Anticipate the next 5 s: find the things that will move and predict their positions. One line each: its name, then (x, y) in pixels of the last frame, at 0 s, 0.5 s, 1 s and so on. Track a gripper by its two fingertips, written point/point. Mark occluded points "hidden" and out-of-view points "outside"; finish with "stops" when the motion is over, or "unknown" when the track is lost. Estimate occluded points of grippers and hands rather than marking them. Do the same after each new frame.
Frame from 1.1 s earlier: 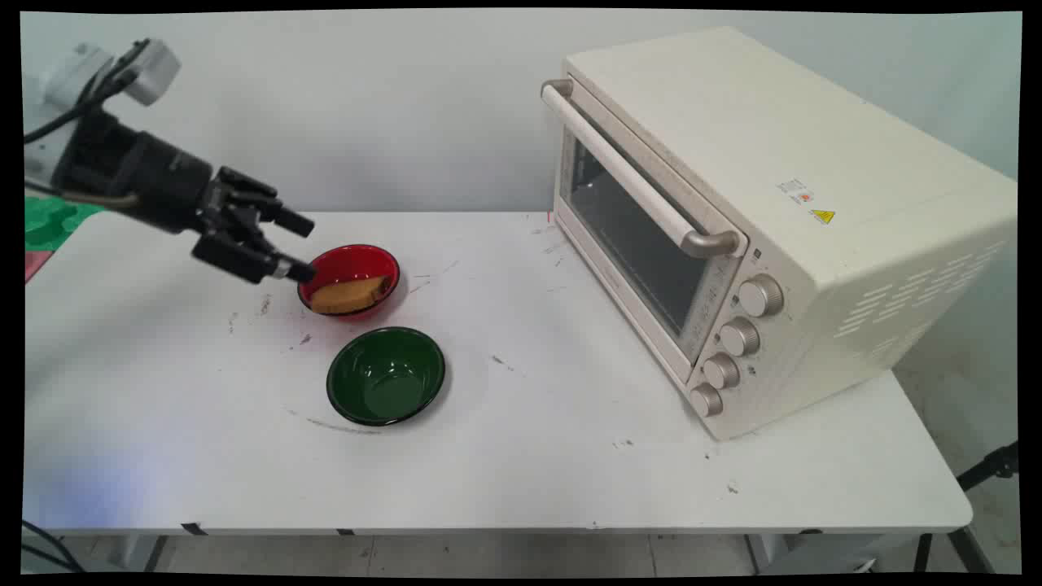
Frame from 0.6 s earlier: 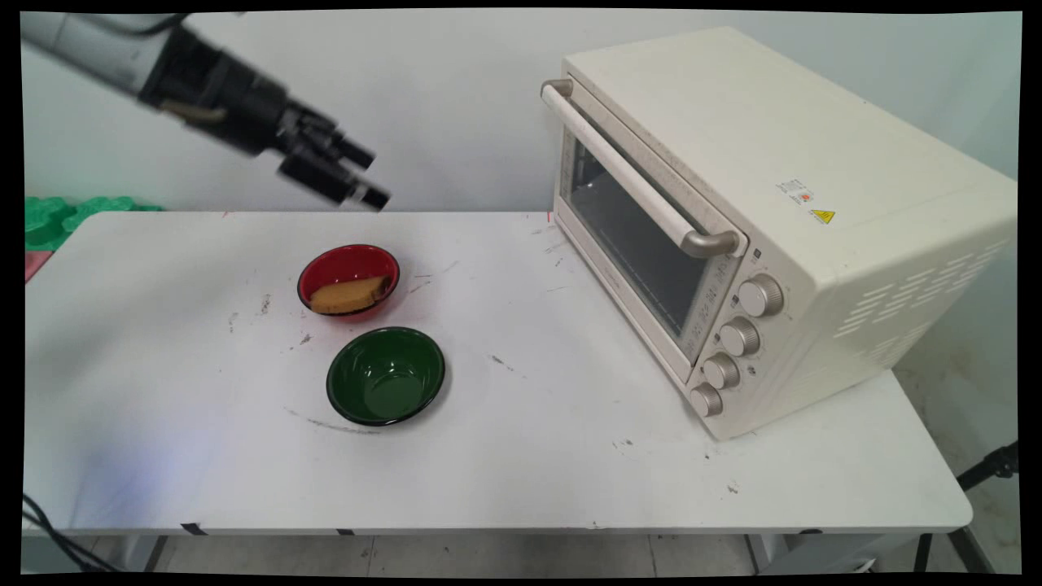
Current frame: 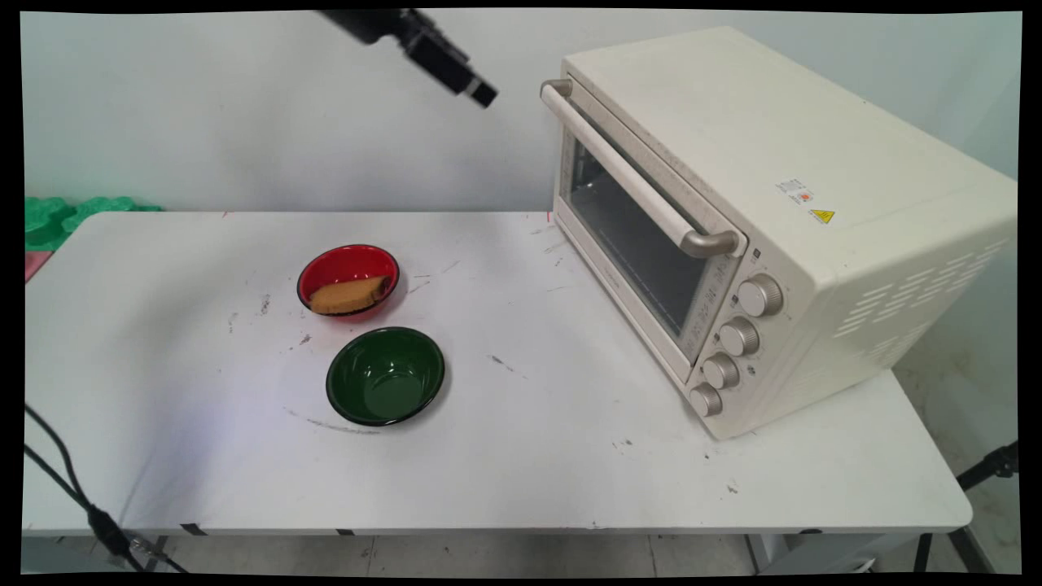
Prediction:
toaster oven glass door: (635, 221) (635, 221) (635, 221) (634, 222) (627, 225) (619, 229) (600, 243) (581, 258) (566, 271) (562, 279) (555, 288)
black robot gripper: (492, 99)/(482, 88) (553, 86)/(546, 79) (582, 106)/(576, 99) (607, 128)/(600, 121) (598, 140)/(591, 133) (588, 152)/(582, 146) (552, 182)/(548, 174) (515, 213)/(512, 204) (485, 240)/(484, 231) (478, 255)/(479, 247) (471, 269)/(472, 260)

